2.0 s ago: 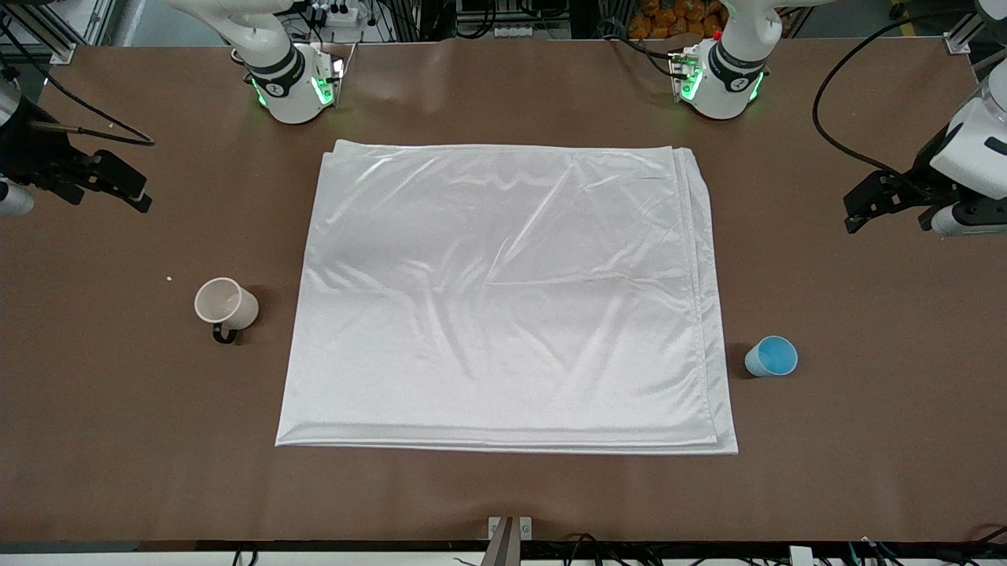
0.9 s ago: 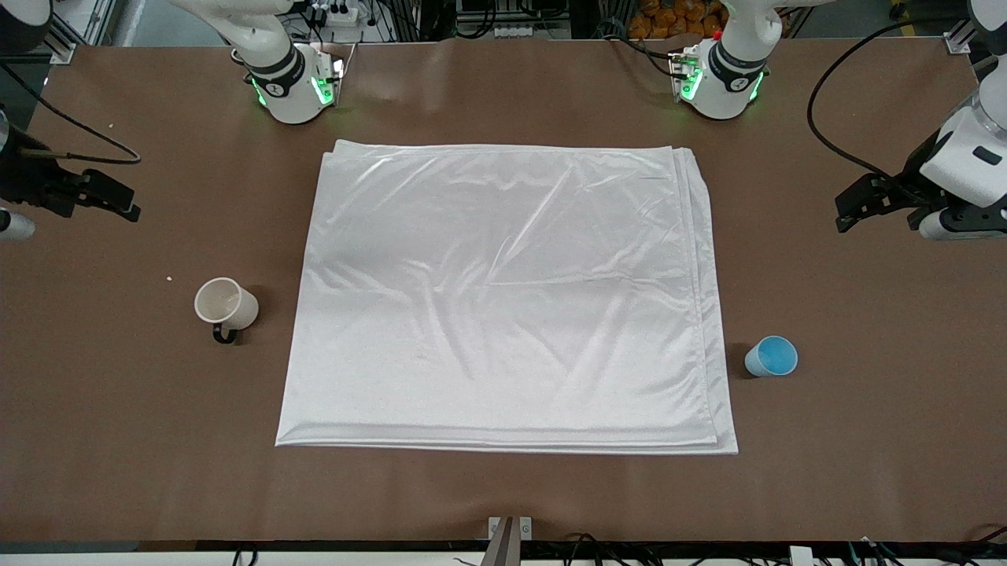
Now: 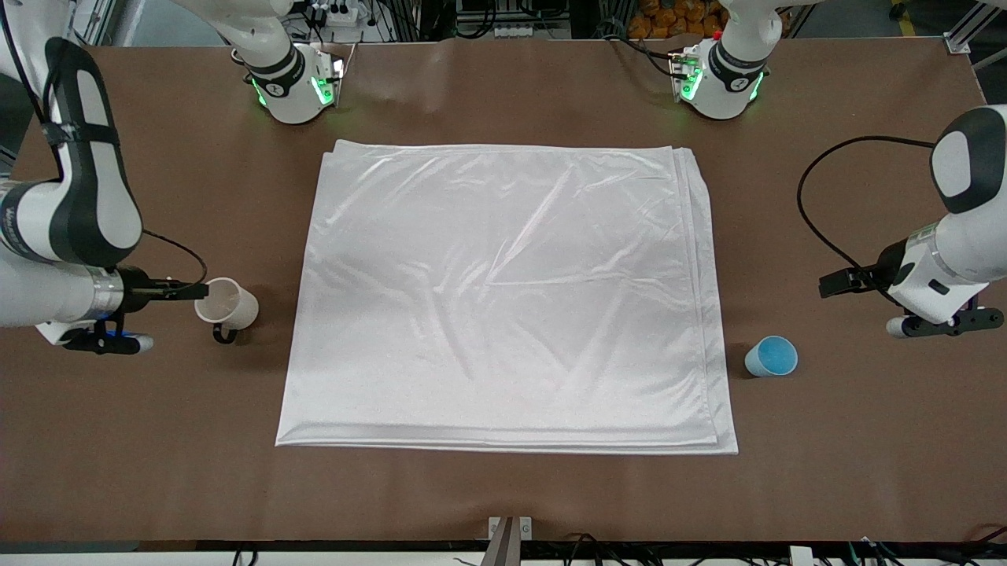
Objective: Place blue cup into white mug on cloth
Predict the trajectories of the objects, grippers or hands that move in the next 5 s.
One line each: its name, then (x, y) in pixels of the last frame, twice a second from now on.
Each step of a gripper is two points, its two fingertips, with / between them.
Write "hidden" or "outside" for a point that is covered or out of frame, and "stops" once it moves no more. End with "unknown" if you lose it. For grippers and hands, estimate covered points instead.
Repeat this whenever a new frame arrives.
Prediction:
white mug with black handle: (227, 308) (227, 308) (227, 308) (227, 308) (224, 302) (239, 298) (285, 291) (371, 285) (439, 289) (481, 294) (508, 300)
blue cup: (771, 357) (771, 357) (771, 357) (771, 357) (771, 357) (771, 357) (771, 354) (771, 355) (777, 360) (767, 342) (723, 323)
robot's left gripper: (823, 293)/(876, 286) (805, 329)/(853, 322) (785, 350)/(830, 343) (774, 354)/(816, 348) (767, 354)/(808, 348) (769, 355)/(797, 351) (779, 355)/(781, 355) (781, 357)/(783, 357) (789, 362)/(791, 362) (771, 348)/(773, 348) (741, 327)/(744, 327)
robot's right gripper: (160, 286)/(205, 289) (200, 301)/(241, 303) (198, 316)/(239, 318) (187, 322)/(229, 320) (207, 320)/(226, 320) (224, 320)/(232, 321) (272, 312)/(280, 314) (354, 302)/(361, 307) (416, 303)/(422, 310) (457, 306)/(462, 314) (488, 310)/(492, 317)

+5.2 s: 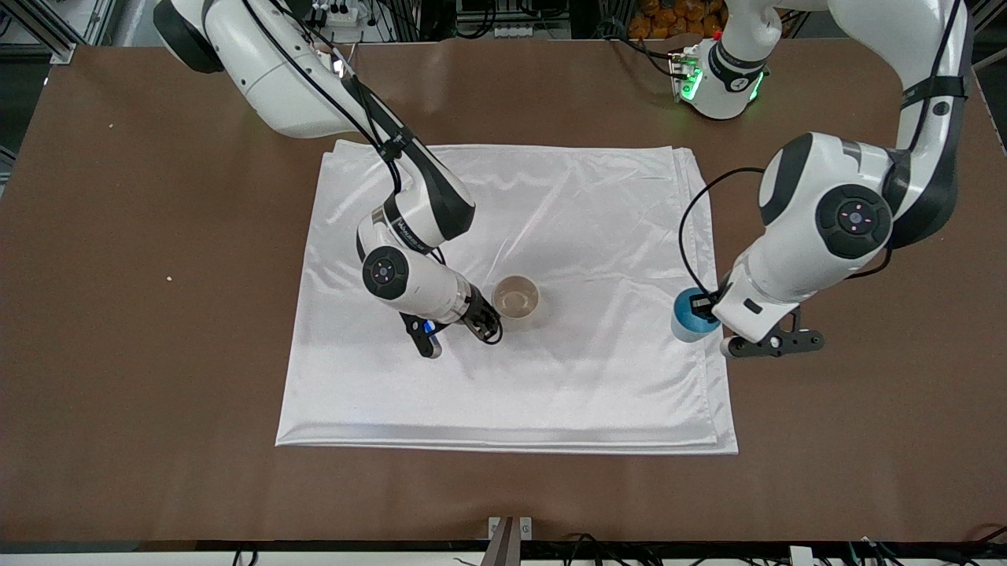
blue cup: (695, 314) (649, 301) (610, 290) (565, 286) (530, 290) (517, 294) stops
robot's left gripper: (710, 317)/(712, 317) (660, 300)/(662, 300) (628, 291)/(630, 290) (580, 286)/(582, 286) (541, 286)/(543, 285) (529, 288)/(531, 288) (520, 291)/(531, 288) (510, 300)/(552, 290) (578, 283)/(632, 273) (689, 262)/(754, 258) (788, 258)/(855, 256)
robot's right gripper: (491, 312)/(495, 319) (487, 304)/(503, 329) (454, 300)/(479, 334) (375, 302)/(408, 329) (316, 307)/(352, 326) (307, 285)/(343, 299) (273, 246)/(315, 254) (199, 231)/(250, 229) (142, 233)/(197, 229) (84, 221)/(149, 218) (83, 221)/(149, 218)

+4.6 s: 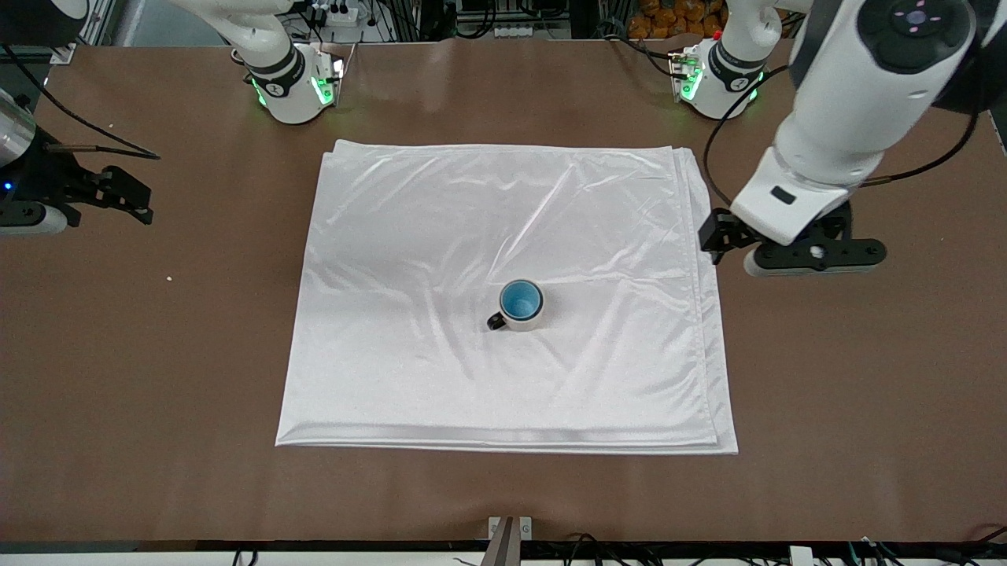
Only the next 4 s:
robot's left gripper: (715, 260)/(782, 257) (797, 258)/(864, 256) (818, 261)/(882, 260) (843, 253)/(908, 252) (854, 241)/(920, 239) (855, 227)/(921, 224) (861, 216)/(928, 213) stops
robot's right gripper: (82, 221)/(148, 218) (84, 221)/(149, 218) (68, 211)/(136, 209) (76, 212)/(141, 208) (72, 210)/(137, 208) stops

